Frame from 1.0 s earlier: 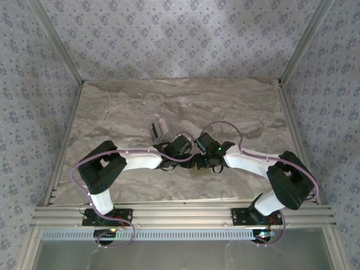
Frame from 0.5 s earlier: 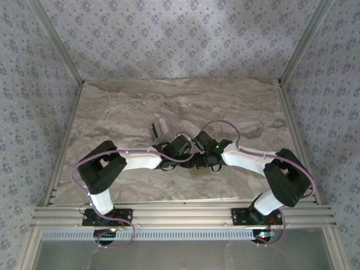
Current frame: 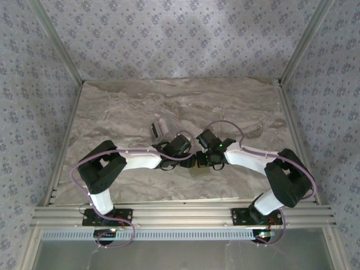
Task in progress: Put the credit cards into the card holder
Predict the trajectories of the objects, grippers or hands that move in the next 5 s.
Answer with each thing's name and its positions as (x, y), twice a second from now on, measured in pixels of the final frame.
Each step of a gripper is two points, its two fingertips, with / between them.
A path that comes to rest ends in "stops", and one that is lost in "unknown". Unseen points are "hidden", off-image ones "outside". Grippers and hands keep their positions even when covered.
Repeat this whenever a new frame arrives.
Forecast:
robot's right gripper: (201, 163)/(202, 162) (201, 163)/(202, 163) (201, 164)/(201, 164) (199, 166)/(199, 167) (199, 171)/(199, 171) (199, 168)/(199, 168) (197, 168)/(198, 168) stops

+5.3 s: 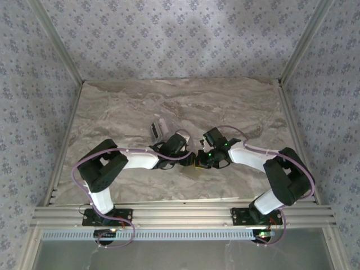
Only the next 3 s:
robot's left gripper: (186, 156)/(193, 158) (179, 161)/(186, 162) (165, 154)/(177, 155) (123, 141)/(144, 137) (102, 135)/(123, 131) (95, 131)/(115, 128) (95, 131)/(115, 127)
robot's right gripper: (196, 166)/(196, 166) (195, 166)/(195, 166) (188, 160)/(199, 161) (194, 141)/(213, 141) (230, 131)/(252, 135) (244, 140)/(265, 143) (247, 135)/(267, 139)

